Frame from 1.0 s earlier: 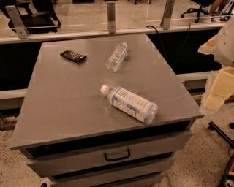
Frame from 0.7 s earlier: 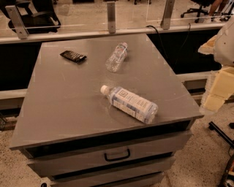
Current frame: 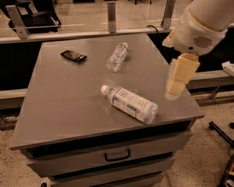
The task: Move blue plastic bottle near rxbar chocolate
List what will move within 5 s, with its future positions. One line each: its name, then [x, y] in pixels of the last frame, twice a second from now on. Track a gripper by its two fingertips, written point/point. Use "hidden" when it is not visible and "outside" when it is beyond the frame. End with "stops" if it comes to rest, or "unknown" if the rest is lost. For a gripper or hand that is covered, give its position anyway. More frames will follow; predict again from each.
blue-labeled plastic bottle: [131, 104] [131, 104] [131, 104] [131, 104] [131, 104] [130, 105] [127, 106] [125, 103] [127, 89] [127, 68] [124, 49]
robot gripper: [171, 97]/[165, 43] [153, 99]/[150, 47] [135, 101]/[135, 50] [141, 113]/[142, 65] [143, 119]/[146, 76] [143, 122]/[146, 86] [141, 121]/[143, 93] [139, 116]/[142, 94] [139, 102]/[143, 81] [138, 79]/[141, 60] [132, 61]/[136, 44]

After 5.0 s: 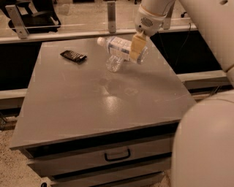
blue-labeled plastic bottle: [124, 49] [115, 37] [109, 31] [107, 29] [104, 28] [101, 28] [97, 32] [94, 40] [92, 51] [95, 53] [101, 53]
robot gripper: [132, 61]/[136, 44] [122, 49]/[127, 33] [115, 43]/[121, 28] [112, 41]/[119, 26] [108, 40]/[115, 26] [103, 40]/[112, 27] [98, 44]/[107, 31] [93, 51]/[104, 39] [91, 61]/[102, 50] [88, 65]/[109, 50] [85, 65]/[115, 46]

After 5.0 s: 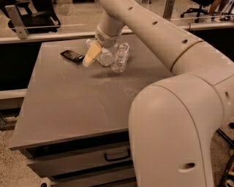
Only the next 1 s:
robot gripper: [85, 65]/[115, 46] [86, 56]/[114, 37] [90, 47]/[116, 29]

